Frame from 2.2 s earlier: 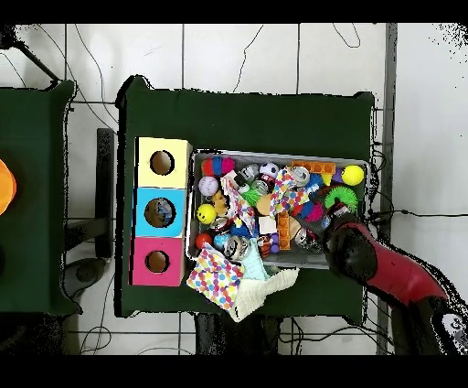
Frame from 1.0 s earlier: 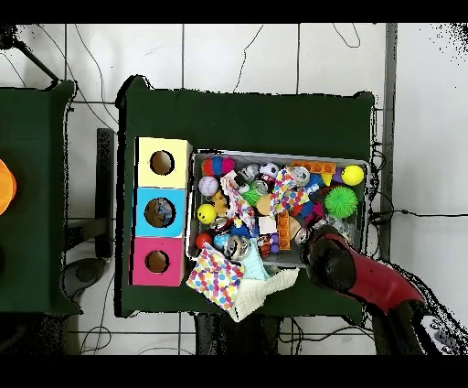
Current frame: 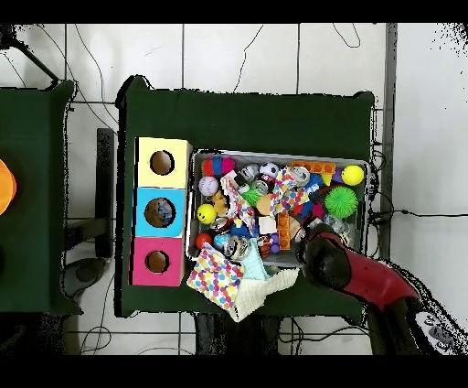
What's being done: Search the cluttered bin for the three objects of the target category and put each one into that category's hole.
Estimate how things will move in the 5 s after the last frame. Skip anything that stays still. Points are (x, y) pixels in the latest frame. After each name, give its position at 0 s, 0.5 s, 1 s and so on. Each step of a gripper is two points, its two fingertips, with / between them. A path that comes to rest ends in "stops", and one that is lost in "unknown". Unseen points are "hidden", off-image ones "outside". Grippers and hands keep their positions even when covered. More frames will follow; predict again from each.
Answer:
gripper: (317, 216)/(326, 226) (321, 214)/(330, 224) (326, 209)/(335, 219) (330, 205)/(339, 215) (331, 205)/(340, 215) (335, 210)/(343, 220) (334, 216)/(343, 227) (335, 217)/(343, 227) (341, 212)/(349, 222) (340, 215)/(348, 225) (344, 216)/(352, 226)

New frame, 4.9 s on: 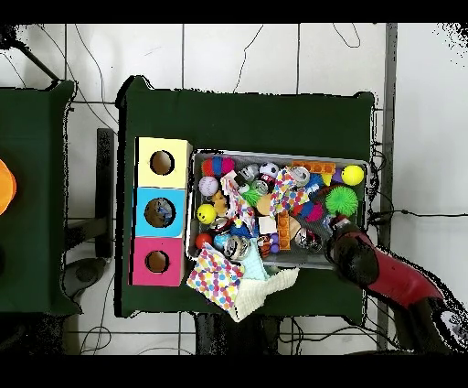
crumpled clear plastic piece: (336, 228) (335, 227) (333, 225) (328, 226) (324, 227) stops
gripper: (343, 216)/(351, 226) (344, 216)/(351, 226) (341, 214)/(348, 224) (337, 212)/(344, 222) (331, 218)/(339, 228) (328, 220)/(337, 230) (335, 216)/(344, 225) (352, 209)/(361, 219) (363, 212)/(363, 212) stops

